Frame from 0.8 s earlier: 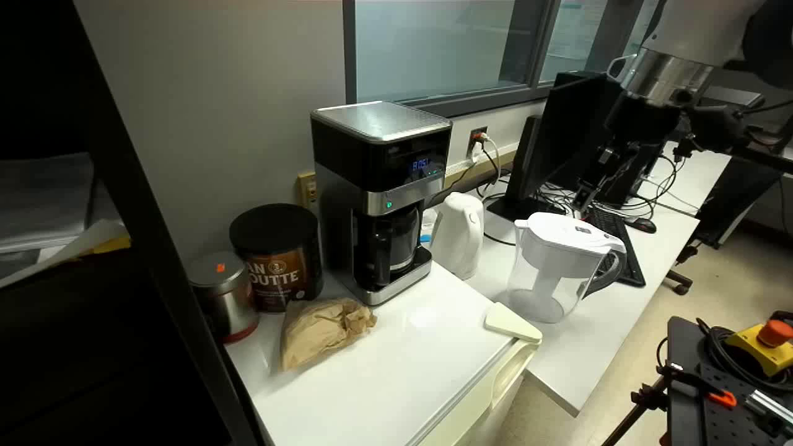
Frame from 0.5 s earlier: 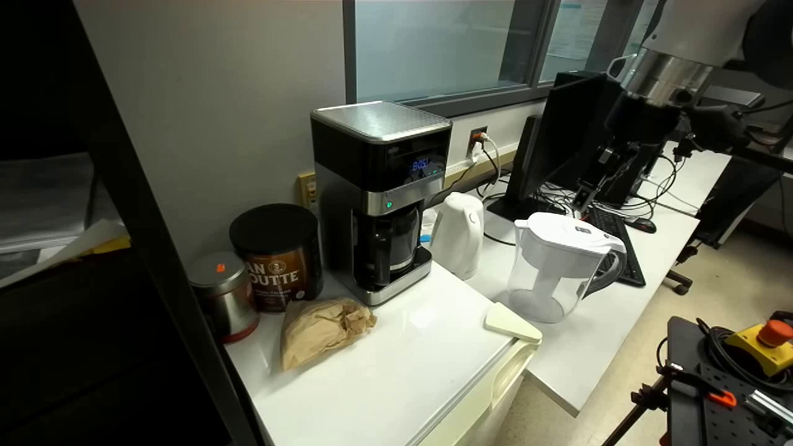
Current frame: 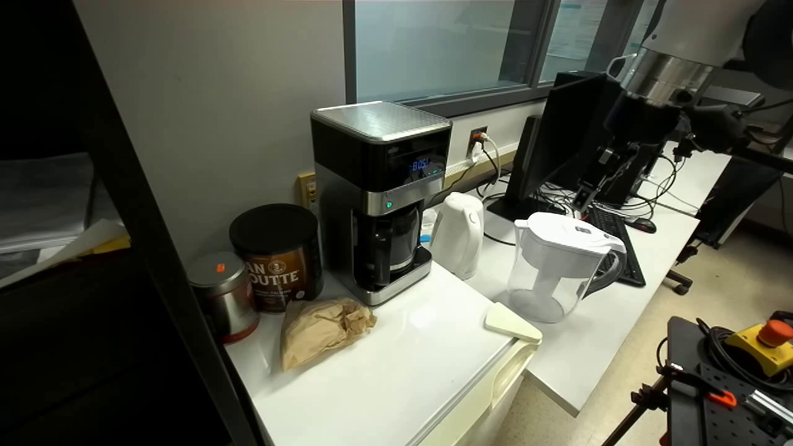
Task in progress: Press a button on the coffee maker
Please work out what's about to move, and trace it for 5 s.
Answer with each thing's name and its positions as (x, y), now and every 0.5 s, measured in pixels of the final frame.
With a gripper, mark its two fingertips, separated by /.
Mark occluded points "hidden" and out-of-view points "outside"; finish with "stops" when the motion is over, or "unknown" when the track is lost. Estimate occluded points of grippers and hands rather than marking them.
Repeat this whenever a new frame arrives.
gripper: (597, 194)/(576, 209) (579, 181)/(557, 203) (538, 173)/(525, 190) (499, 179)/(499, 180) (470, 180)/(469, 181) (447, 176)/(446, 176) (435, 180)/(434, 181) (432, 183)/(431, 184) (432, 183)/(431, 184) (430, 190)/(429, 192) (436, 205)/(435, 206)

